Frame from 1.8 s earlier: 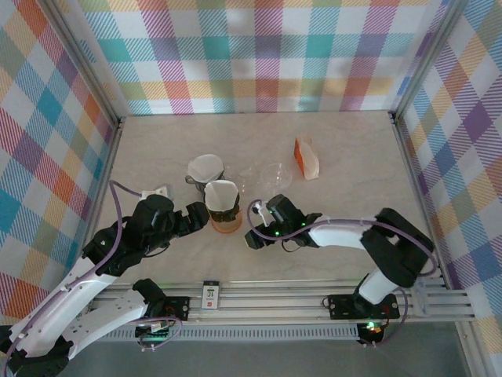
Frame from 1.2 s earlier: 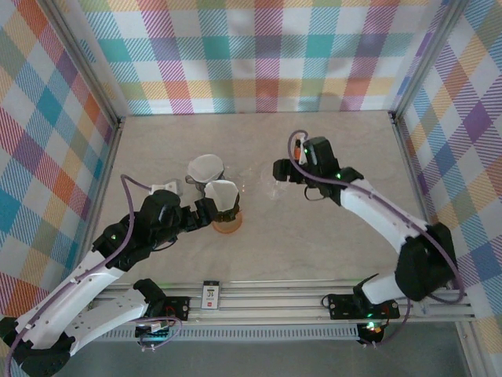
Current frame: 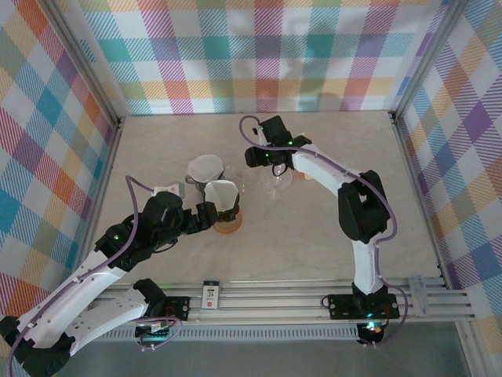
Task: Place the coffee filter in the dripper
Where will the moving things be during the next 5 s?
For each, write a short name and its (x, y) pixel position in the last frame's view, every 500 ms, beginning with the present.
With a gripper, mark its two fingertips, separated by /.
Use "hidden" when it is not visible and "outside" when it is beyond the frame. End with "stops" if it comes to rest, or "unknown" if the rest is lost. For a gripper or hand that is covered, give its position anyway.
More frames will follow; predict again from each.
clear glass server: (239, 177) (239, 177) (239, 173) (238, 167) (254, 181) (272, 220) (270, 233) stops
robot's right gripper: (251, 158)/(266, 155) (249, 161)/(258, 157) (249, 162)/(252, 161) (253, 155)/(254, 155) (274, 141)/(275, 140) (291, 209)/(292, 209) (278, 224)/(281, 223) (278, 222)/(288, 219) (286, 173)/(302, 176) (285, 179)/(292, 180) (296, 179)/(298, 179)

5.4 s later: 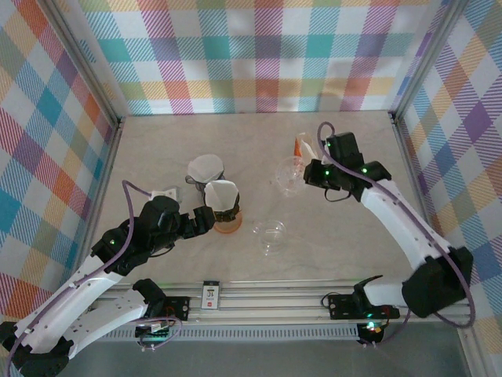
clear glass dripper: (292, 175) (276, 217) (275, 223) stops
white paper coffee filter: (308, 157) (308, 157) (308, 157) (308, 157) (308, 157) (308, 157) (308, 157) (308, 157) (308, 160) (307, 167) (306, 174)
robot's right gripper: (306, 175)/(307, 175) (289, 211)/(291, 212) (287, 219)/(288, 219) (285, 219)/(289, 219) (282, 211)/(302, 211) (300, 162)/(311, 164) (296, 150)/(305, 151) (298, 149)/(304, 149) (300, 152)/(302, 152) (305, 155)/(305, 155) (310, 164)/(310, 164)

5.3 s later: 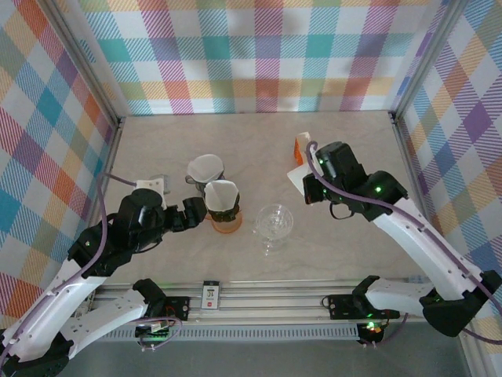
white paper coffee filter: (306, 178) (297, 194) (289, 210) (280, 217) (273, 220) stops
robot's left gripper: (174, 207)/(202, 202) (178, 212)/(206, 208) (183, 214)/(211, 211) (187, 215)/(215, 212) (192, 218)/(219, 215) (211, 216)/(231, 213) (246, 217)/(258, 218) stops
robot's right gripper: (308, 181)/(309, 181) (300, 203)/(301, 203) (284, 208)/(285, 208) (270, 215)/(270, 215) (261, 223)/(266, 220) (264, 219)/(278, 210) (287, 214)/(303, 208) (281, 219)/(302, 211) (277, 224)/(298, 216) stops

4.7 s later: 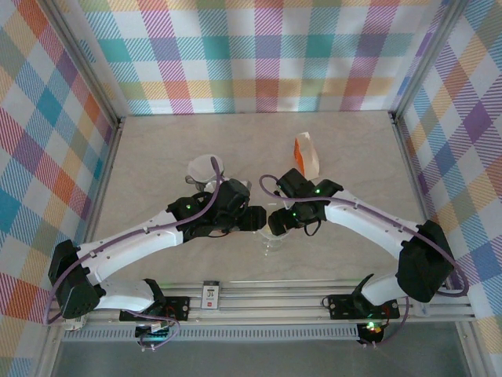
robot's right gripper: (276, 228)/(297, 219) (275, 227)/(297, 218) (274, 227)/(295, 218) (276, 221)/(298, 212) (284, 214)/(308, 206) (289, 216)/(314, 209) (299, 214)/(325, 208) (286, 218)/(310, 211) (275, 225)/(298, 216) stops

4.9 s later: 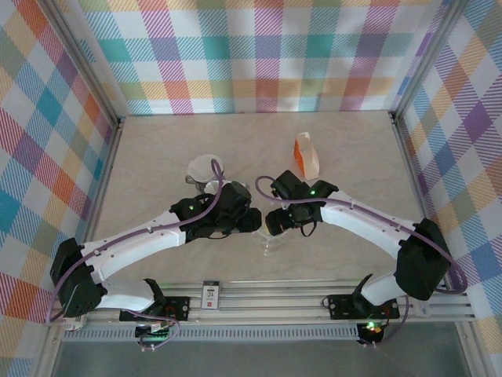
grey dripper with paper liner: (206, 171) (206, 171) (206, 171) (206, 171) (206, 171) (206, 171) (206, 171) (206, 171) (212, 170) (222, 168) (227, 167)
grey glass server: (210, 188) (210, 188) (210, 188) (210, 188) (210, 188) (210, 188) (210, 188) (210, 188) (215, 187) (227, 185) (232, 185)
robot's left gripper: (246, 220)/(258, 220) (249, 220)/(257, 219) (248, 219)/(259, 219) (241, 215)/(257, 214) (215, 202)/(234, 200) (164, 202)/(178, 191) (173, 211)/(173, 210) (187, 198)/(187, 198) (201, 189)/(201, 189) (218, 179)/(218, 179) (210, 182)/(213, 179)
robot's right gripper: (274, 226)/(296, 217) (276, 219)/(300, 210) (295, 218)/(321, 211) (298, 218)/(324, 213) (295, 216)/(321, 210) stops

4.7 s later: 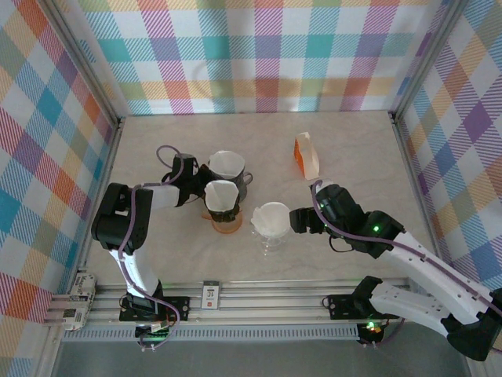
robot's left gripper: (219, 179)/(219, 178) (200, 182)/(208, 171) (168, 186)/(187, 169) (139, 179)/(166, 164) (131, 198)/(159, 187) (138, 195)/(164, 184) (142, 190)/(167, 181) (149, 191)/(175, 185) (153, 191)/(180, 186) stops
robot's right gripper: (294, 215)/(320, 210) (293, 211)/(320, 206) (292, 210)/(320, 204) (290, 209)/(318, 202) (291, 212)/(319, 205) (293, 211)/(322, 205) (290, 214)/(318, 207) (289, 213)/(317, 206) (296, 205)/(325, 200) (325, 185)/(355, 184) (327, 189)/(353, 187)

